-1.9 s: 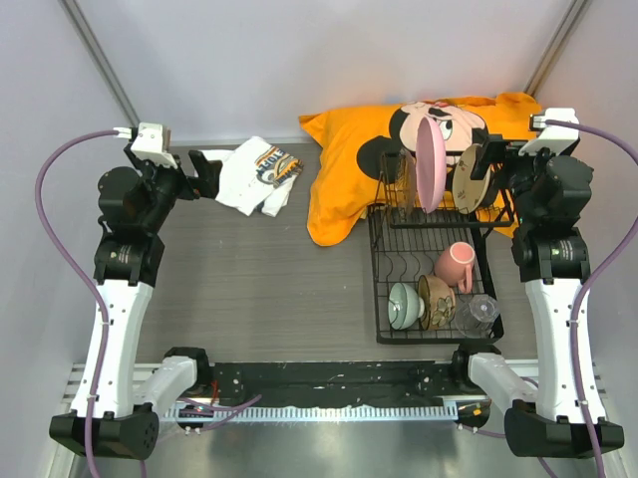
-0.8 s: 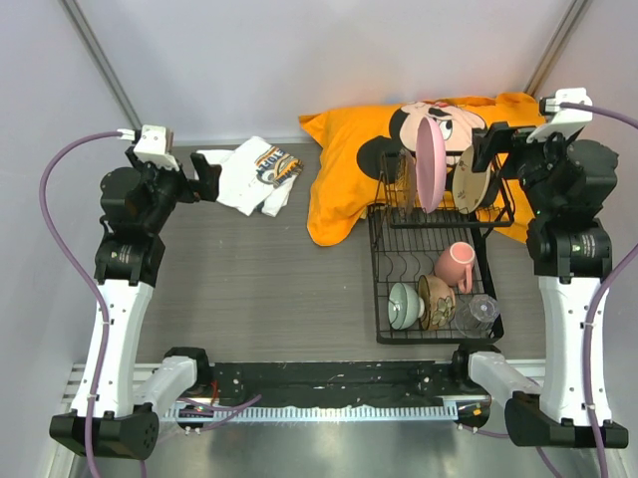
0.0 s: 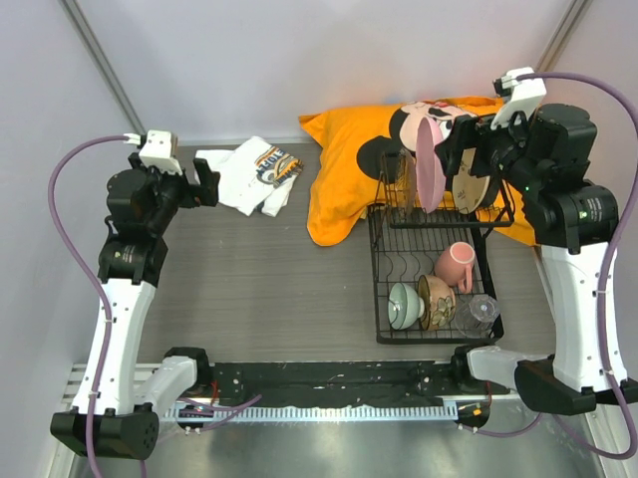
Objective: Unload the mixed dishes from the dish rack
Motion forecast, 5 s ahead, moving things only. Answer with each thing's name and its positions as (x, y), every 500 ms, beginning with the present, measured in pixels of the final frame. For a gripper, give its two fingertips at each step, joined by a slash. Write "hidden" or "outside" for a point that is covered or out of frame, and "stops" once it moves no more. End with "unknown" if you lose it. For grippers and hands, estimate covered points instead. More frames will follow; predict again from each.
pink plate: (431, 164) (431, 164) (431, 164) (432, 162) (436, 162) (431, 159) (435, 153) (452, 143) (447, 143) (420, 158) (390, 182)
robot's left gripper: (178, 168)/(218, 172) (178, 172)/(218, 175) (178, 174)/(218, 178) (178, 175)/(218, 179) (178, 175)/(218, 179) (178, 176)/(218, 180) (180, 175)/(220, 179) (183, 174)/(222, 179) (205, 164)/(240, 175) (228, 155)/(257, 169) (270, 162)/(291, 190)
robot's right gripper: (437, 147)/(479, 138) (418, 164)/(458, 153) (420, 166)/(456, 156) (429, 161)/(446, 157) (441, 155)/(452, 152) (445, 145)/(454, 143) (453, 134)/(460, 133) (475, 125)/(483, 123) (467, 124)/(475, 122) (455, 122)/(462, 119) (404, 158)/(409, 154)

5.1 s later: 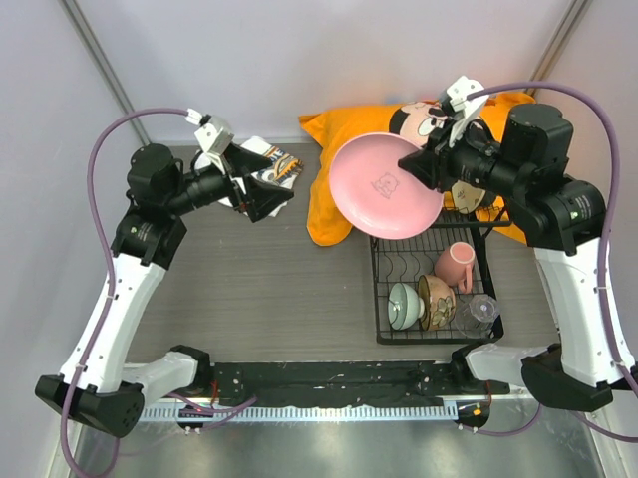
pink plate: (386, 186) (372, 203) (363, 209) (362, 210) (356, 212) (333, 188) (276, 157) (213, 184) (204, 204) (200, 222) (200, 233)
robot's left gripper: (273, 162)/(293, 190) (304, 170)/(320, 200) (326, 176)/(338, 198) (327, 184)/(334, 195) (325, 189)/(325, 190) (298, 173)/(299, 174) (238, 156)/(240, 156) (186, 196)/(187, 195) (178, 219)/(179, 218) (176, 238)/(177, 237) (177, 249)/(178, 248)
robot's right gripper: (401, 160)/(406, 156) (383, 176)/(386, 172) (374, 181)/(377, 176) (372, 184)/(375, 179) (370, 187)/(376, 178) (374, 197)/(398, 164) (398, 181)/(435, 153) (408, 181)/(449, 160) (409, 185)/(449, 164) (413, 183)/(455, 163) (415, 183)/(457, 163)

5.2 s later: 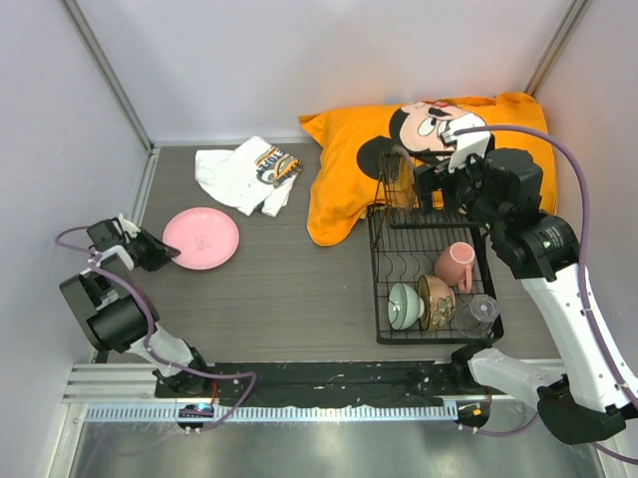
clear textured glass plate: (402, 179) (402, 179) (402, 179) (402, 179) (402, 179) (402, 179) (403, 173) (407, 163) (406, 155) (386, 165) (362, 184)
robot's left gripper: (176, 253)/(177, 252) (173, 257)/(177, 253) (167, 266)/(183, 249) (157, 261)/(179, 242) (149, 250)/(173, 233) (147, 240)/(173, 226) (146, 235)/(173, 222) (146, 234)/(173, 221) (153, 207)/(180, 201) (222, 167)/(247, 189) (284, 180)/(304, 208)
robot's right gripper: (415, 184)/(457, 164) (415, 186)/(457, 167) (417, 185)/(459, 166) (403, 187)/(441, 168) (396, 182)/(426, 167) (395, 184)/(414, 174) (409, 172)/(416, 169) (418, 157)/(424, 154) (423, 146)/(429, 143) (396, 157)/(401, 154) (372, 172)/(375, 168)

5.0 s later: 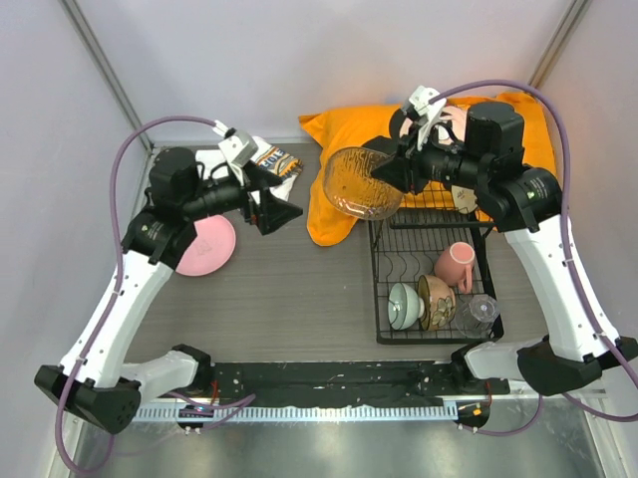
clear textured glass plate: (363, 183) (351, 194) (346, 199) (300, 194) (254, 189) (209, 201) (200, 221) (199, 238) (199, 244) (196, 248) (198, 250)
robot's left gripper: (282, 180)/(302, 208) (303, 173)/(322, 202) (319, 181)/(328, 195) (309, 188)/(309, 189) (237, 183)/(238, 183) (185, 209)/(185, 208) (181, 233)/(181, 232) (184, 246)/(185, 245) (178, 256)/(187, 247) (173, 257)/(191, 239) (171, 252)/(189, 234)
robot's right gripper: (373, 172)/(376, 167) (358, 182)/(361, 178) (352, 187)/(354, 183) (351, 212)/(365, 185) (373, 208)/(397, 178) (375, 207)/(402, 178) (383, 205)/(413, 177) (410, 185)/(449, 164) (448, 170)/(491, 160) (464, 168)/(505, 161) (467, 173)/(505, 166)

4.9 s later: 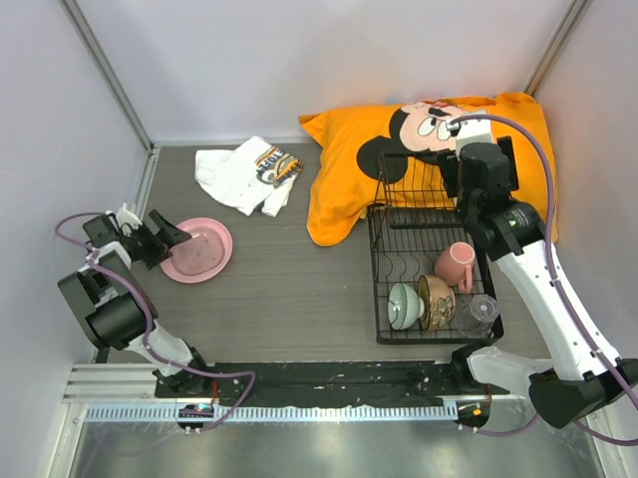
cream floral plate: (471, 179) (470, 179) (467, 175) (470, 165) (470, 145) (424, 168) (384, 196) (361, 214) (354, 214) (298, 207) (225, 210)
robot's left gripper: (171, 253)/(189, 235) (167, 240)/(184, 223) (164, 214)/(187, 204) (174, 209)/(201, 202) (190, 206)/(215, 202) (237, 179)/(260, 199) (296, 179)/(315, 206) (321, 182)/(338, 210) (339, 205)/(339, 206) (281, 195)/(282, 196) (203, 220)/(203, 220)
robot's right gripper: (465, 173)/(504, 166) (471, 176)/(503, 171) (477, 174)/(488, 172) (481, 165)/(485, 164) (488, 139)/(493, 138) (438, 156)/(442, 154) (393, 187)/(396, 184) (369, 201)/(371, 198) (365, 202)/(368, 198) (369, 208)/(392, 177) (380, 212)/(408, 183)

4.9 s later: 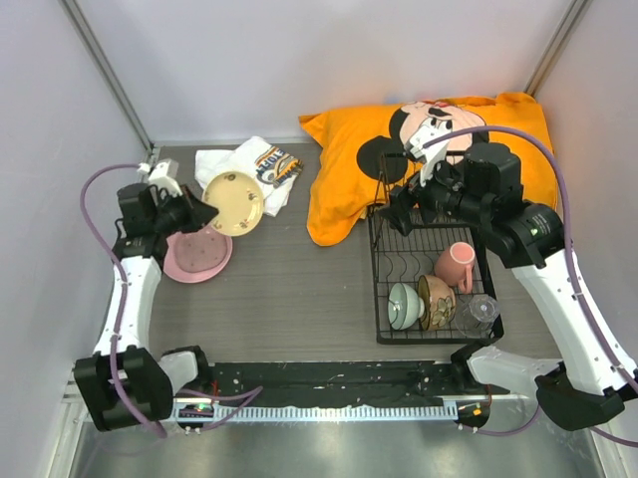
cream floral plate: (232, 203) (208, 225) (197, 241) (198, 248) stops
robot's left gripper: (215, 210)/(216, 210) (184, 235)/(184, 235) (182, 253)/(182, 252) (175, 263)/(190, 250) (165, 250)/(184, 235) (159, 235)/(182, 223) stops
robot's right gripper: (380, 210)/(407, 181) (383, 212)/(411, 184) (392, 207)/(424, 179) (412, 230)/(445, 204) (426, 276)/(457, 251) (422, 294)/(451, 270) (424, 293)/(453, 270) (428, 295)/(457, 272) stops

